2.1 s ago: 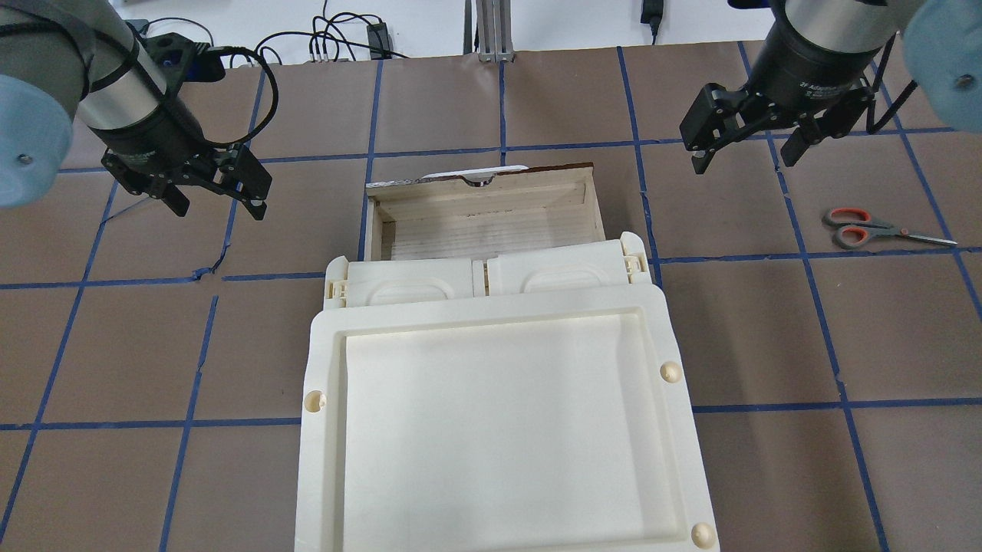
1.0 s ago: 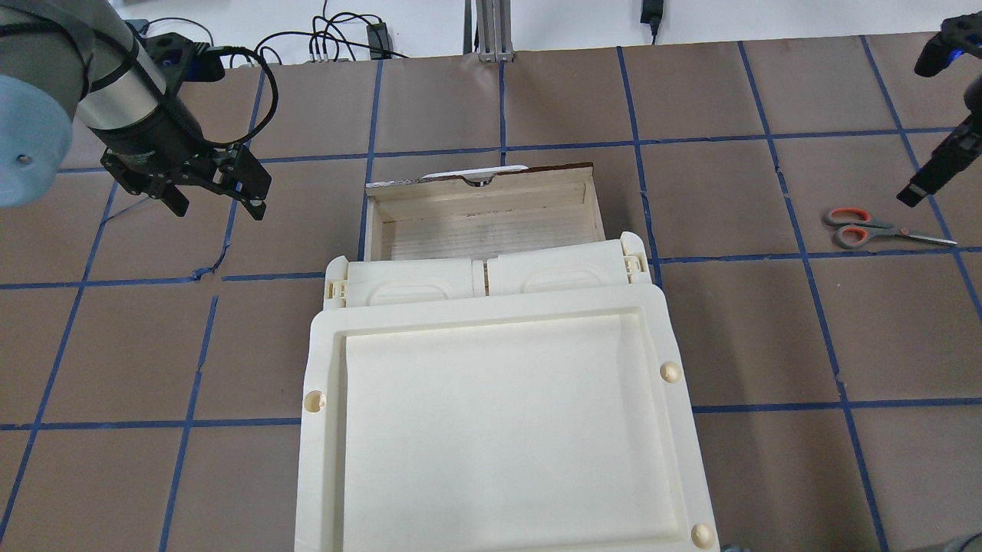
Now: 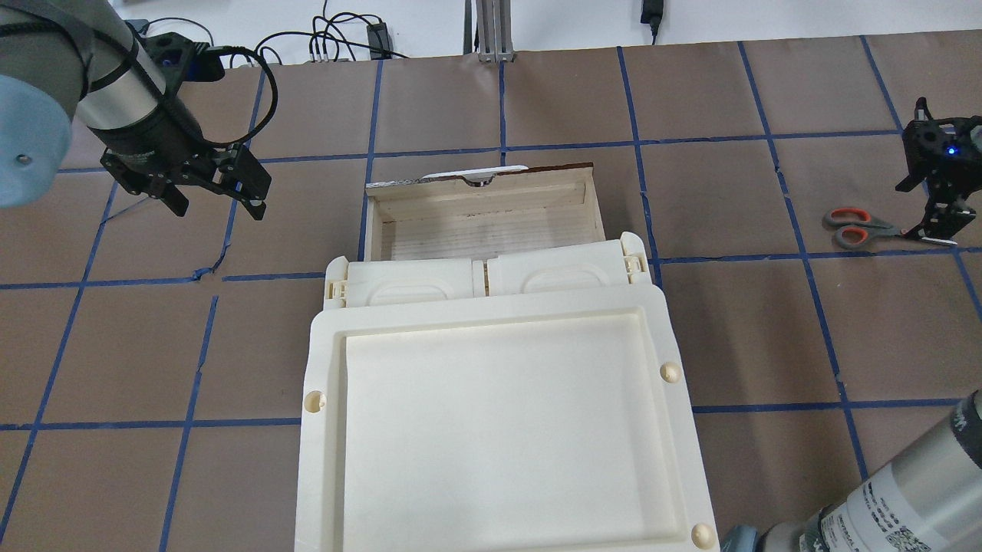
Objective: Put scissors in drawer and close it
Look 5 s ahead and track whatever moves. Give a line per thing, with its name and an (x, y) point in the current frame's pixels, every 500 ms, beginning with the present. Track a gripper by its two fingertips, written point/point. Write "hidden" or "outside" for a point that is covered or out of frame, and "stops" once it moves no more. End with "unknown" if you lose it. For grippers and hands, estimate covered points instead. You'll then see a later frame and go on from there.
orange and grey scissors: (882, 230) (882, 230) (884, 223) (887, 215) (865, 185) (723, 156) (577, 158) (493, 176) (474, 198) (466, 216) (464, 225)
robot's left gripper: (188, 210)/(259, 212) (188, 210)/(259, 212) (188, 210)/(259, 212) (188, 210)/(259, 212) (188, 209)/(259, 212) (188, 210)/(259, 213) (188, 210)/(259, 213) (177, 208)/(248, 210) (170, 200)/(243, 198) (167, 190)/(241, 185) (147, 177)/(226, 165)
robot's right gripper: (911, 235)/(904, 191) (902, 252)/(891, 209) (899, 251)/(890, 215) (898, 236)/(894, 221) (879, 191)/(876, 176) (730, 155)/(727, 138) (577, 157)/(575, 139) (505, 185)/(504, 167) (480, 209)/(480, 192) (474, 226)/(474, 209) (479, 236)/(479, 219)

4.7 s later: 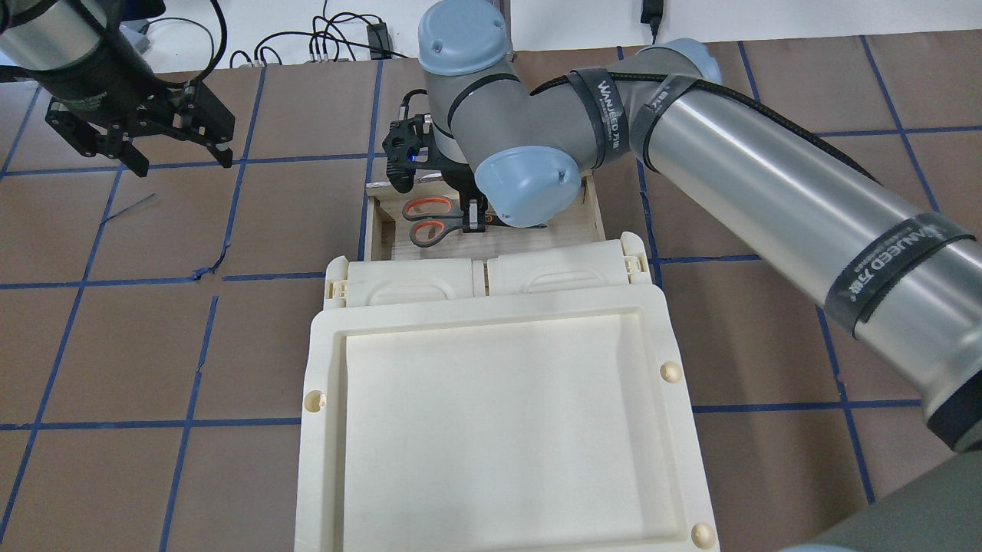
orange and grey scissors: (463, 222) (465, 227) (466, 232) (466, 233) (464, 236) (461, 241) stops
robot's left gripper: (151, 172)/(228, 164) (156, 191)/(234, 180) (156, 183)/(233, 173) (161, 188)/(237, 179) (161, 199)/(238, 189) (162, 215)/(240, 205) (162, 219)/(239, 210) (160, 224)/(238, 215) (156, 212)/(233, 201) (218, 164)/(284, 151) (266, 146)/(322, 131)
robot's right gripper: (477, 230)/(477, 213) (479, 238)/(479, 221) (479, 241)/(479, 225) (479, 242)/(479, 226) (477, 247)/(478, 231) (476, 255)/(476, 239) (475, 258)/(476, 238) (475, 263)/(476, 219) (489, 224)/(499, 168) (602, 166)/(639, 113) (711, 135)/(786, 109)

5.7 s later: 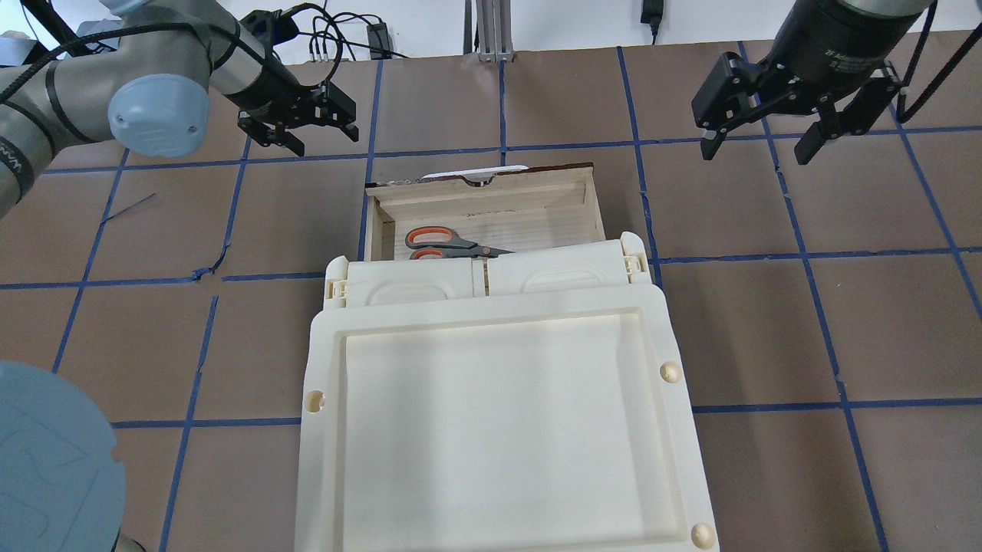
orange and grey scissors: (457, 247) (456, 248) (455, 249) (454, 253) (451, 264) (450, 273) (457, 289) (457, 299) hidden hidden hidden
wooden drawer with white handle: (483, 224) (482, 225) (481, 226) (480, 230) (477, 241) (477, 251) (481, 267) (483, 277) (483, 289) (483, 303) hidden
robot's left gripper: (304, 149)/(354, 135) (326, 166)/(375, 153) (336, 186)/(385, 173) (342, 208)/(392, 193) (345, 228)/(396, 211) (345, 244)/(397, 225) (341, 251)/(394, 231) (339, 262)/(393, 241) (336, 275)/(392, 253) (335, 291)/(393, 268) (333, 305)/(391, 282)
robot's right gripper: (710, 153)/(796, 157) (733, 137)/(822, 137) (737, 141)/(828, 133) (733, 150)/(823, 142) (730, 152)/(818, 143) (710, 143)/(794, 134) (707, 145)/(790, 136) (708, 146)/(791, 137) (715, 153)/(801, 146) (717, 163)/(805, 160) (716, 165)/(804, 162)

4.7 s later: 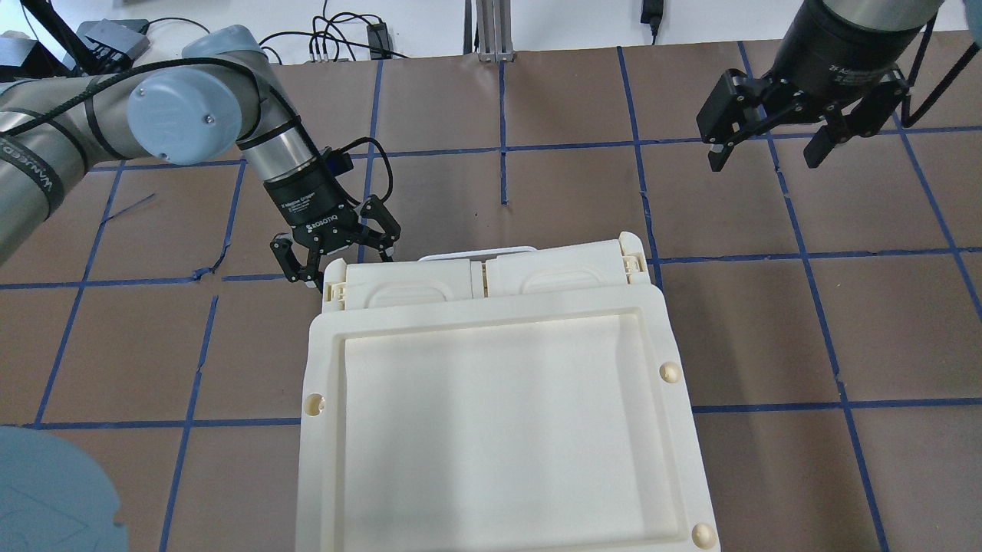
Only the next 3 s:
robot's left gripper: (335, 297)/(392, 274) (332, 309)/(391, 285) (333, 289)/(391, 266) (323, 198)/(378, 181) (264, 146)/(329, 135) (244, 142)/(315, 133) (206, 177)/(284, 171)

